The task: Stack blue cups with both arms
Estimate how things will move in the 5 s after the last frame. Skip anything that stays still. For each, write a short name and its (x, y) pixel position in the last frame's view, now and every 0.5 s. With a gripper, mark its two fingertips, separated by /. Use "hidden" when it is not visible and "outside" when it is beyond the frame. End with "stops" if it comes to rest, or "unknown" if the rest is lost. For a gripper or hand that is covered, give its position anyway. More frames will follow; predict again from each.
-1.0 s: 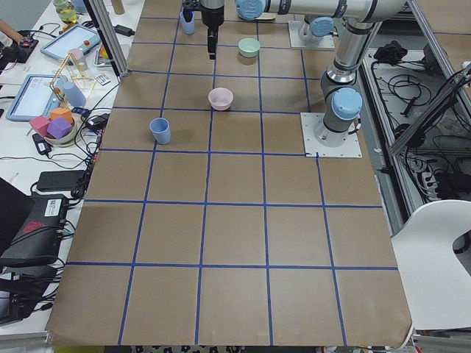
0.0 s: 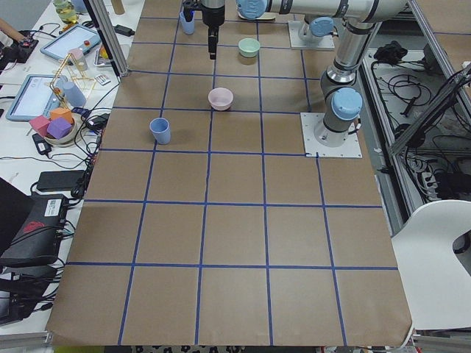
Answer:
blue cup: (160, 131) (160, 131) (160, 131) (161, 131) (166, 128) (177, 104) (189, 80) (196, 64) stops
right gripper: (213, 60)/(213, 55) (196, 78)/(195, 72) (179, 102)/(177, 96) (166, 124)/(164, 119) (168, 122)/(167, 118) (179, 98)/(178, 95) (190, 75)/(190, 71) (199, 57)/(199, 54) (204, 53)/(203, 49) (208, 49)/(208, 44) (210, 50)/(210, 45)

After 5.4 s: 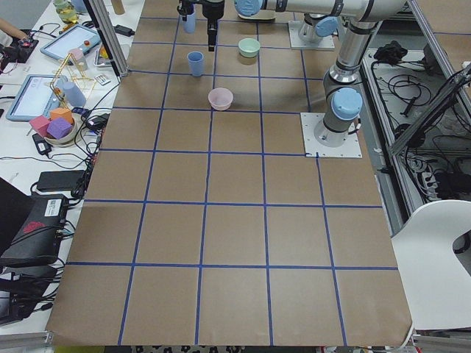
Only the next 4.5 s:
blue cup: (189, 21) (194, 32) (199, 43) (200, 47) (198, 49) (197, 53) stops
left gripper: (184, 21)/(186, 18) (189, 32)/(191, 28) (195, 42)/(197, 39) (195, 46)/(197, 43) (194, 47)/(196, 43) (193, 48)/(194, 43) (191, 45)/(192, 41) (188, 29)/(188, 25) outside outside

